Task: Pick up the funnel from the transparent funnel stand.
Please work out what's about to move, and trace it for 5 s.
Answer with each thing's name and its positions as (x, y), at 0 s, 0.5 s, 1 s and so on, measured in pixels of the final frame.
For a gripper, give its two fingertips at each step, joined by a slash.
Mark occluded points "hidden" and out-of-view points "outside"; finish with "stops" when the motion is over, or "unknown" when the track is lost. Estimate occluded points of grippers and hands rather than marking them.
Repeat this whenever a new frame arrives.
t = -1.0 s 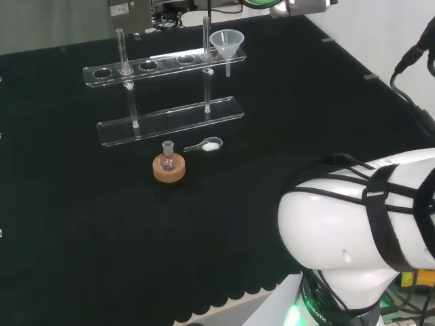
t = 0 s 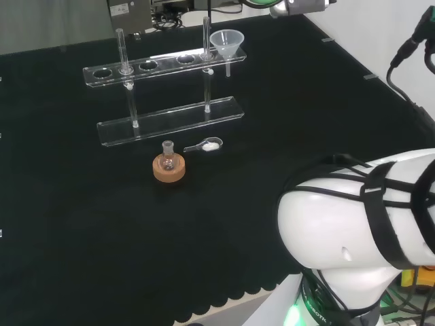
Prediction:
robot gripper: outside outside outside outside (213, 33)/(215, 14) (214, 41)/(215, 22) (216, 49)/(216, 29) (218, 52)/(217, 32) (220, 56)/(217, 35) (220, 58)/(218, 37) (220, 58)/(219, 39)

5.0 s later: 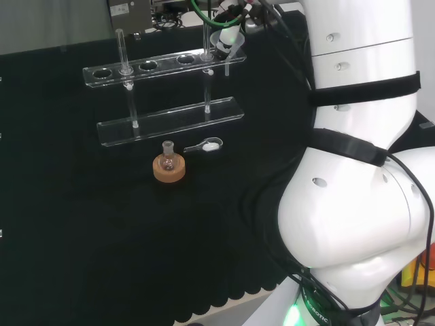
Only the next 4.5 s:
translucent plastic funnel: (227, 46) (227, 47) (228, 47) (228, 47) (228, 45) (228, 42) (229, 34) (235, 18) (236, 20) (235, 27)
robot gripper: (220, 58)/(219, 39) (219, 60)/(219, 41) (223, 60)/(220, 43) (226, 61)/(222, 46) (227, 59)/(223, 44) (227, 57)/(223, 42) (229, 48)/(225, 34) (234, 34)/(231, 20) (234, 37)/(231, 23) (233, 46)/(230, 30)

